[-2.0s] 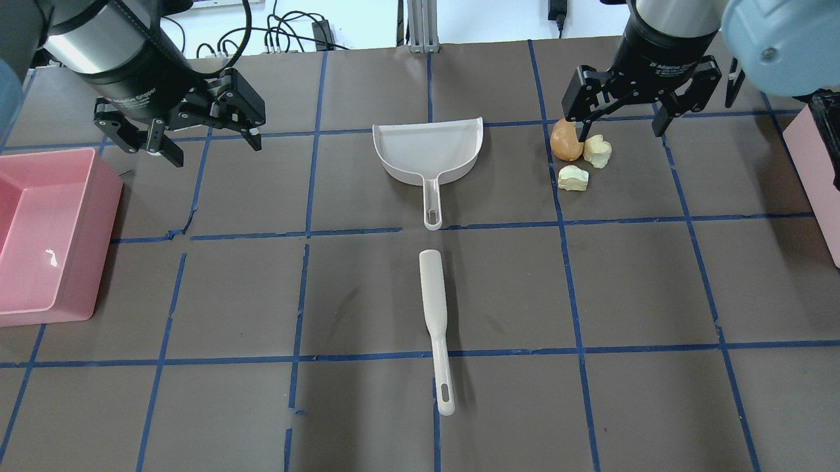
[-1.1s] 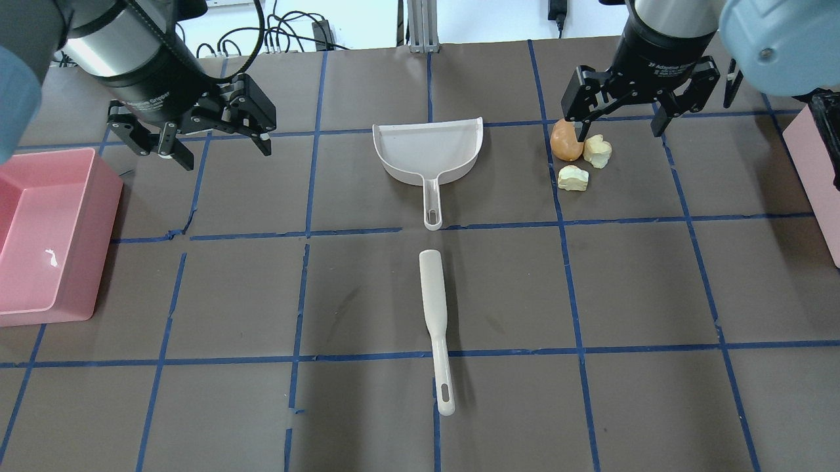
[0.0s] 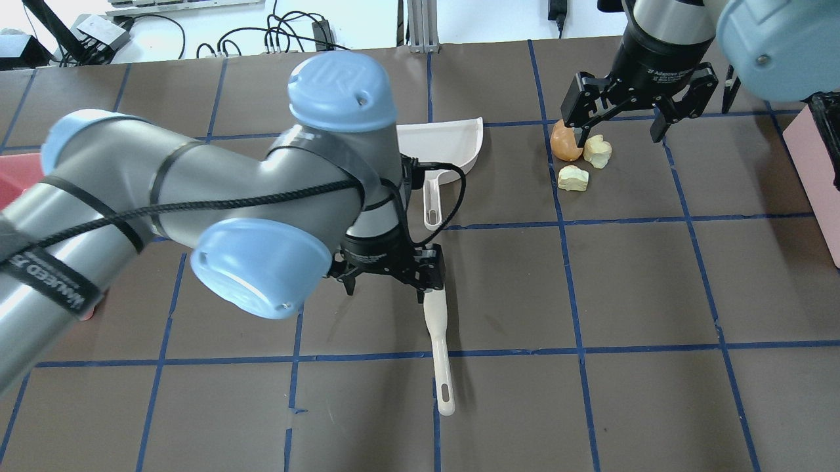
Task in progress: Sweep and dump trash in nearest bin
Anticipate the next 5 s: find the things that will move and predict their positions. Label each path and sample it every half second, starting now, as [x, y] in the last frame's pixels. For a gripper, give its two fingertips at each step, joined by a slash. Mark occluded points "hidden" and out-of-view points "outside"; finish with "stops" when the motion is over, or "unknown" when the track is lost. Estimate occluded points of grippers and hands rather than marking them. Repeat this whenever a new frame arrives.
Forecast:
white hand brush: [437, 328] [437, 328] [437, 328] [438, 328] [441, 329] [444, 329] [443, 322] [418, 302] [354, 209] [260, 101] [248, 113]
robot's left gripper: [354, 289]/[417, 296] [405, 348]/[463, 353] [408, 369]/[463, 374] [415, 374]/[466, 378] [421, 375]/[462, 379] [433, 379]/[449, 380] [433, 371]/[449, 373] [404, 357]/[422, 357] [347, 266]/[367, 264] [247, 166]/[268, 165] [226, 179]/[247, 179]
robot's right gripper: [581, 143]/[651, 139] [580, 148]/[649, 144] [578, 158]/[646, 154] [577, 162]/[646, 158] [577, 163]/[645, 159] [577, 163]/[645, 160] [576, 164]/[644, 160] [574, 165]/[640, 162] [571, 167]/[637, 165] [527, 157]/[587, 152] [461, 169]/[516, 164]

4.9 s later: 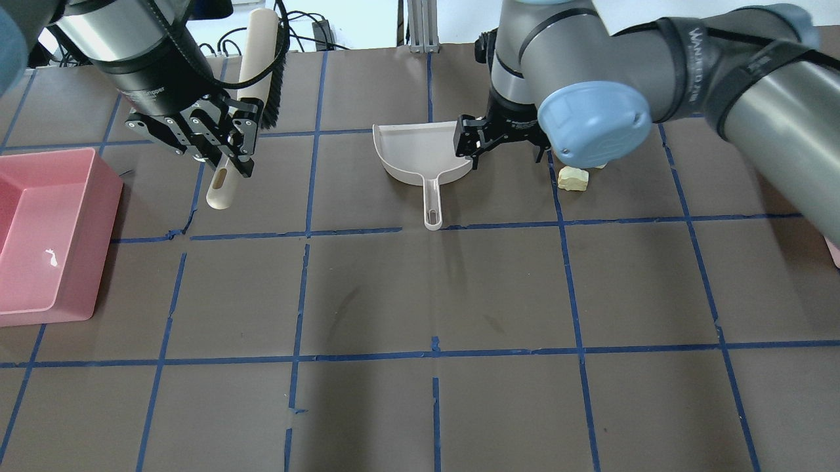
white hand brush: [249, 105] [244, 136] [244, 142] [244, 144] [246, 148] [249, 152] [245, 153] [244, 153] [276, 152] [346, 148] [417, 144]
white dustpan: [429, 157] [429, 157] [429, 157] [429, 157] [429, 157] [431, 154] [436, 141] [466, 121] [526, 110] [597, 114] [668, 119]
robot's left gripper: [227, 171]/[248, 171] [218, 203]/[239, 202] [217, 207]/[238, 207] [216, 209]/[238, 209] [218, 213]/[239, 213] [217, 218]/[238, 220] [216, 219]/[237, 219] [221, 218]/[243, 217] [227, 219]/[248, 217] [288, 217]/[309, 216] [401, 209]/[421, 209]
robot's right gripper: [476, 165]/[533, 160] [426, 180]/[476, 178] [411, 194]/[459, 193] [409, 214]/[455, 213] [412, 217]/[451, 217] [424, 216]/[442, 215] [431, 203]/[448, 202] [474, 176]/[491, 174] [569, 153]/[587, 147] [681, 144]/[696, 135] [774, 153]/[782, 140]

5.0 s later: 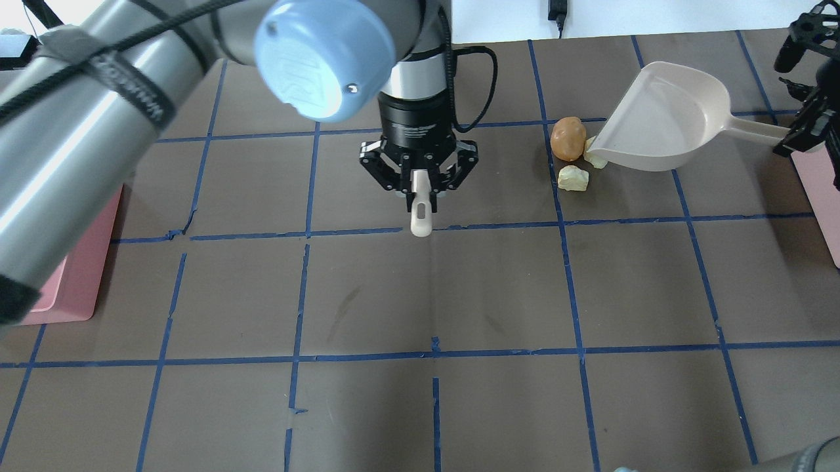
white hand brush: [421, 144] [492, 167] [535, 174] [547, 177] [554, 187] [559, 197] [564, 202] [575, 196] [594, 194] [629, 197] [648, 190]
white dustpan: [673, 119] [692, 150] [692, 166] [680, 165] [671, 163] stops
round brown bun: [567, 139] hidden hidden hidden hidden [567, 136] [568, 136] [570, 131] [577, 123] [580, 121] hidden
pale bread chunk: [597, 151] [597, 151] [597, 151] hidden hidden hidden hidden hidden [605, 140] [609, 137] hidden
robot's left gripper: [409, 208]/[428, 208] [496, 227]/[513, 227] [535, 225]/[550, 224] [562, 222]/[576, 217] [577, 226]/[589, 220] [587, 241]/[599, 234] [589, 244]/[601, 238] [596, 238]/[609, 233] [602, 236]/[616, 232] [627, 251]/[642, 251] [643, 249]/[660, 251]
robot's right gripper: [779, 154]/[786, 140] [817, 161]/[816, 145] [809, 165]/[805, 149] [792, 157]/[787, 142] [778, 157]/[775, 142] stops

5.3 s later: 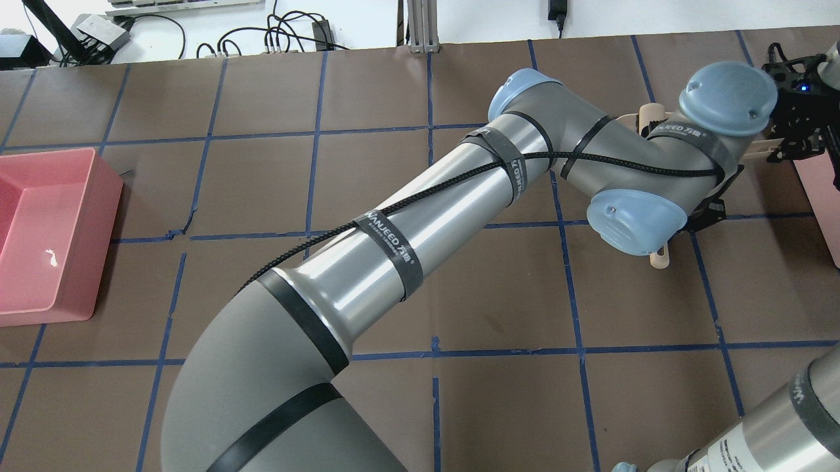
white hand brush: [655, 184] [583, 112] [541, 101] [567, 123] [593, 145] [631, 164] [618, 167] [562, 195] [479, 268] [446, 296] [433, 296]
white dustpan: [667, 165] [669, 164] [667, 162] [665, 161] [663, 159] [663, 159] [662, 158] [660, 156] [667, 144] [703, 119] [780, 89]
round brown bun: hidden hidden [581, 126] [605, 131] [628, 137] hidden hidden [652, 137] [661, 126] [703, 102] [792, 73]
pale bread chunk: hidden hidden [602, 145] [620, 153] [638, 162] hidden hidden [644, 173] [649, 161] [682, 135] [755, 103]
pale bread chunk: hidden [659, 164] [658, 163] [662, 161] [666, 160] hidden hidden [677, 162] [683, 153] [720, 134] [799, 109]
robot's left gripper: [642, 232]/[659, 233] [571, 158]/[587, 156] [535, 146]/[549, 146] [522, 161]/[535, 162] [564, 191]/[577, 193] [615, 223]/[630, 225] [624, 222]/[640, 223] [553, 249]/[570, 249] [464, 337]/[480, 337] [440, 352]/[456, 351] [426, 350]/[442, 348]
robot's right gripper: [775, 162]/[772, 148] [773, 163]/[771, 149] [772, 164]/[770, 150] [771, 165]/[770, 151] [770, 165]/[768, 151] [769, 165]/[768, 151] [767, 165]/[766, 151] [765, 165]/[764, 151] [765, 162]/[765, 148] [800, 153]/[804, 139] outside

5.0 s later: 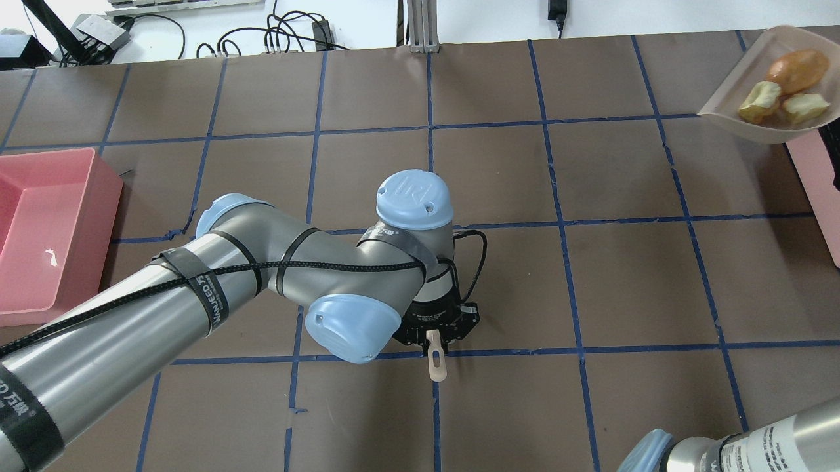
white dustpan: [785, 87] [837, 94] hidden hidden hidden hidden hidden hidden hidden hidden hidden
robot's left gripper: [426, 350]/[442, 348] [426, 351]/[441, 350] [426, 353]/[441, 352] [426, 354]/[442, 353] [417, 353]/[449, 352] [413, 354]/[451, 352] [408, 337]/[462, 334] [386, 263]/[447, 252] [284, 168]/[352, 161] [261, 163]/[327, 166] [243, 162]/[310, 166]

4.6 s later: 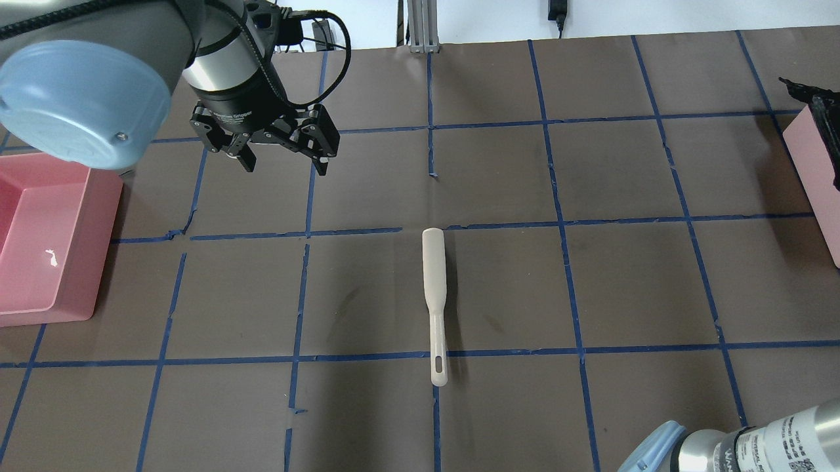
white dustpan: hidden hidden hidden [698, 29] [638, 38] [556, 64] [493, 96] [445, 123] [421, 134] stops
robot's left gripper: [255, 165]/[321, 169] [242, 160]/[308, 164] [232, 153]/[300, 155] stops
robot's right gripper: outside outside outside outside [737, 69]/[749, 53] [617, 112]/[632, 100] [529, 149]/[546, 143] [460, 177]/[477, 173] [431, 188]/[447, 185] [428, 191]/[444, 188] [425, 187]/[453, 183]

